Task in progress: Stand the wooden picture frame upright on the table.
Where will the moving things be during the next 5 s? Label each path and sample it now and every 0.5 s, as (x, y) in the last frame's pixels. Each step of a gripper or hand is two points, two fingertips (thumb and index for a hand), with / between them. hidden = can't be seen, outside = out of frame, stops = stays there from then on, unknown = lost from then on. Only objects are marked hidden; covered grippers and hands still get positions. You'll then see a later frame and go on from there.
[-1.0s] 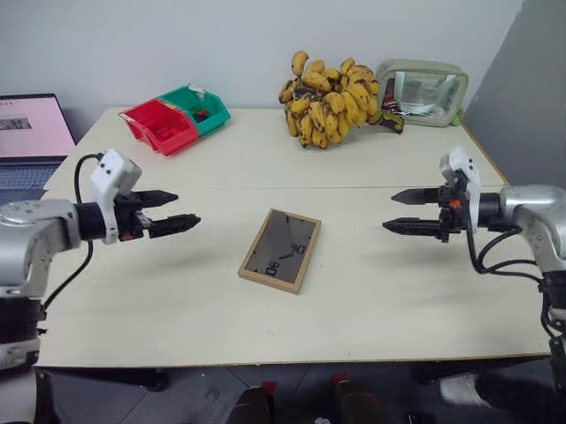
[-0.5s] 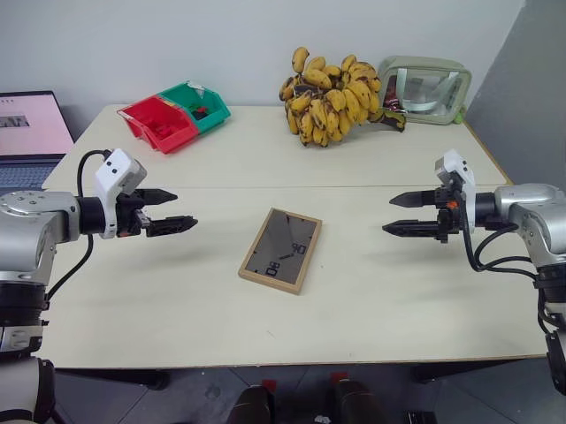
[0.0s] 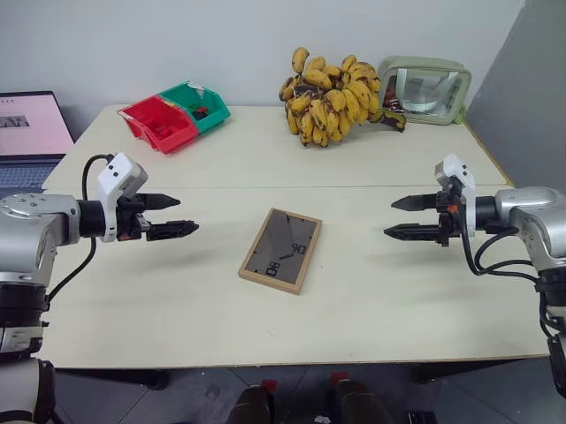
wooden picture frame: (281, 250) (281, 250) (281, 250) (293, 250) (294, 250) (294, 250) (289, 251) (279, 254) (271, 248) (248, 212) (260, 183)
left gripper: (180, 202)/(199, 226) (214, 231)/(221, 238) (243, 253)/(246, 254) (262, 262)/(264, 264) (245, 273)/(249, 276) (251, 268)/(255, 265) (274, 274)/(281, 267) (298, 282)/(308, 269) (280, 276)/(288, 264) (260, 248)/(266, 240) (265, 233)/(272, 227)
right gripper: (391, 205)/(384, 231) (362, 234)/(358, 240) (327, 242)/(325, 245) (318, 231)/(317, 232) (334, 228)/(333, 230) (331, 234)/(329, 236) (322, 241)/(320, 243) (310, 243)/(308, 245) (310, 246)/(308, 248) (342, 209)/(336, 220) (288, 158)/(278, 184)

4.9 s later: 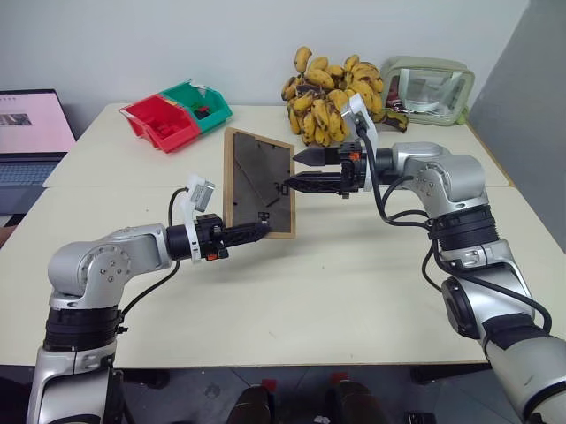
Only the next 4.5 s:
wooden picture frame: (259, 184) (262, 182) (270, 185) (271, 201) (280, 198) (286, 207) (289, 209) (290, 200) (280, 190) (281, 197)
left gripper: (265, 233)/(272, 227) (265, 231)/(272, 225) (271, 237)/(277, 231) (271, 249)/(278, 245) (278, 238)/(285, 233) (284, 245)/(292, 239) (287, 249)/(296, 244) (252, 209)/(259, 201) (220, 217)/(246, 222) (218, 219)/(248, 228)
right gripper: (293, 157)/(283, 183) (267, 160)/(256, 188) (293, 173)/(287, 200) (352, 179)/(345, 217) (326, 173)/(323, 211) (310, 178)/(313, 204) (307, 185)/(310, 200) (309, 185)/(308, 202) (291, 203)/(288, 213) (285, 225)/(281, 232)
human hand: outside (20, 176)/(31, 165) (27, 166)/(38, 155) outside outside outside outside outside outside outside

